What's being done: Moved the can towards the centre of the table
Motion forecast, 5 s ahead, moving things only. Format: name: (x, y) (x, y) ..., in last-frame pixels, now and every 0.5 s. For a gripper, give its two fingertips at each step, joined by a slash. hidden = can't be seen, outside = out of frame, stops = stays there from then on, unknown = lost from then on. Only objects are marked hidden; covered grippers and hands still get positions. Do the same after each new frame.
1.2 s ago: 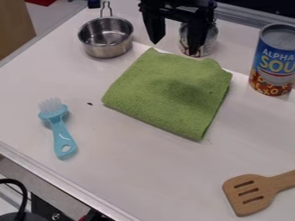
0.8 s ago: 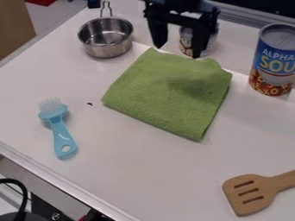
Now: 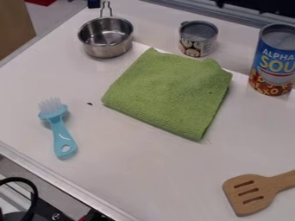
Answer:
alphabet soup can: (276, 60) (276, 60) (276, 60) (275, 61) (273, 64) (271, 69) (269, 79) (261, 87) (254, 96) (246, 104) (238, 113)
black robot gripper: (220, 6)/(260, 13) outside (274, 15)/(293, 27) (271, 33)/(293, 47) (266, 53)/(293, 69) (264, 57)/(293, 74) (261, 63)/(293, 80) (252, 69)/(288, 86) (242, 75)/(283, 92) (237, 82)/(277, 101) (231, 90)/(271, 109)

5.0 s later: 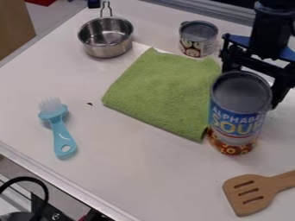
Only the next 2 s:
alphabet soup can: (238, 113) (224, 122) (217, 123) (224, 123) (233, 125)
black robot gripper: (231, 90)/(271, 109) (220, 99)/(258, 121) (215, 101)/(252, 123) (226, 95)/(263, 117) (242, 89)/(281, 109)

